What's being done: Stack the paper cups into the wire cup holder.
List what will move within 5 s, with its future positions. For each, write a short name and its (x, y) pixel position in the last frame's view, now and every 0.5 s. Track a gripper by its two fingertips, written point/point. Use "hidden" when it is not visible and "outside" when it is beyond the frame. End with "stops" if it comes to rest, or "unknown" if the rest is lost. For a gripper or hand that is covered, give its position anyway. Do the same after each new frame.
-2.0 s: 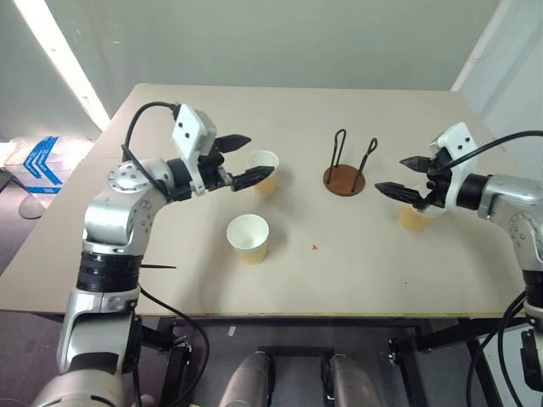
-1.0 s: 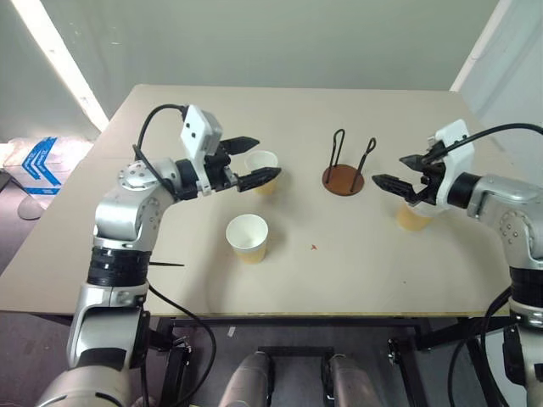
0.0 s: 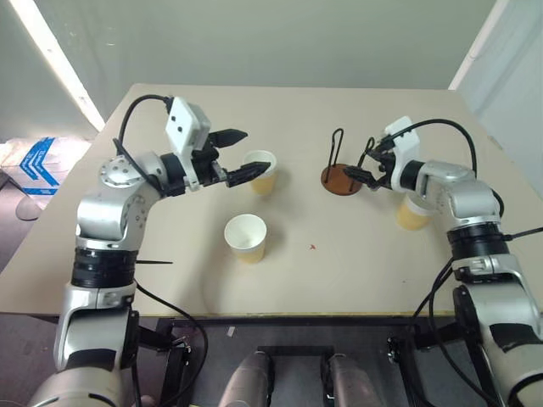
wire cup holder with wooden base: (345, 167) (344, 163) (330, 186) (315, 228) (314, 232) (320, 232) (322, 232) (322, 232) (322, 232) (322, 232) (328, 238)
yellow and white paper cup: (248, 238) (248, 238) (248, 238) (248, 238) (248, 238) (248, 238) (248, 238) (248, 238) (257, 215) (292, 156) (333, 176)
yellow and white paper cup: (419, 209) (419, 209) (419, 209) (419, 209) (419, 209) (425, 209) (426, 209) (426, 209) (426, 209) (426, 209) (438, 215)
left gripper: (248, 134)/(271, 164) (243, 135)/(267, 164) (255, 150)/(268, 187) (265, 165)/(271, 204) (257, 176)/(262, 216) (251, 203)/(246, 247) (247, 218)/(231, 259) (257, 231)/(243, 262) (254, 220)/(256, 229) (280, 153)/(287, 168) (327, 170)/(330, 186)
right gripper: (366, 152)/(343, 170) (353, 150)/(349, 153) (344, 172)/(341, 176) (328, 217)/(325, 221) (343, 220)/(332, 238) (373, 209)/(361, 229) (385, 198)/(372, 220) (389, 190)/(372, 215) (385, 197)/(372, 227) (385, 207)/(372, 251) (390, 211)/(373, 254)

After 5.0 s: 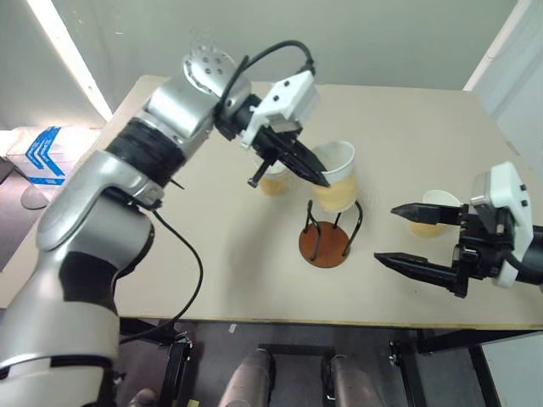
yellow and white paper cup: (333, 176) (339, 192) (333, 203) (332, 225) (332, 234) (326, 232) stops
yellow and white paper cup: (438, 215) (438, 215) (438, 215) (438, 215) (438, 215) (429, 211) (427, 213) (387, 185) (343, 184) (341, 199) (327, 215)
left gripper: (327, 170)/(330, 186) (329, 195)/(329, 207) (325, 203)/(325, 216) (350, 174)/(331, 209) (329, 144)/(320, 188) (304, 148)/(308, 190) (285, 167)/(290, 206) (282, 183)/(281, 224) (285, 190)/(283, 231) (279, 178)/(277, 221) (280, 167)/(277, 214)
right gripper: (390, 211)/(373, 254) (419, 186)/(394, 226) (439, 169)/(409, 208) (451, 169)/(419, 206) (448, 188)/(425, 224) (438, 205)/(424, 239) (428, 217)/(420, 230) (394, 194)/(383, 208) (350, 193)/(344, 209) (347, 210)/(342, 223) (330, 225)/(336, 240)

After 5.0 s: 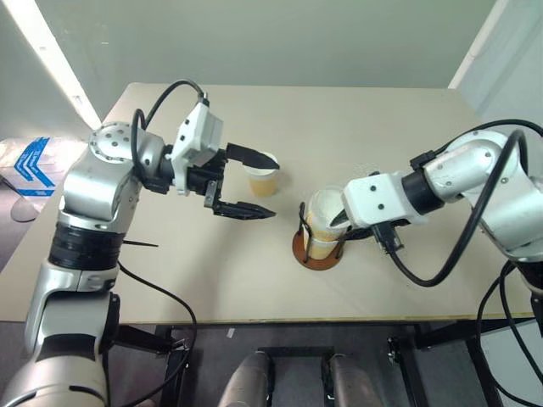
yellow and white paper cup: (322, 232) (326, 234) (326, 234) (326, 234) (326, 234) (326, 234) (326, 234) (326, 234) (332, 236) stops
yellow and white paper cup: (327, 215) (327, 229) (327, 229) (327, 229) (327, 229) (327, 229) (327, 229) (327, 229) (334, 232) stops
yellow and white paper cup: (264, 174) (264, 174) (264, 174) (264, 174) (264, 174) (261, 174) (282, 154) (313, 173) (328, 186) (336, 204) (338, 227)
left gripper: (280, 167)/(277, 214) (284, 136)/(287, 185) (275, 163)/(271, 188) (272, 163)/(262, 187) (269, 172)/(259, 191) (262, 179)/(260, 188) (273, 158)/(286, 182) (301, 170)/(313, 201) (318, 182)/(325, 212) (327, 200)/(331, 228) (339, 216)/(320, 237)
right gripper: (330, 225)/(336, 240) (340, 159)/(336, 208) (382, 164)/(368, 207) (386, 177)/(374, 220) (385, 171)/(372, 215) (384, 161)/(371, 208) (394, 179)/(385, 231) (405, 184)/(392, 237) (408, 189)/(391, 243) (411, 193)/(392, 246) (411, 196)/(392, 248)

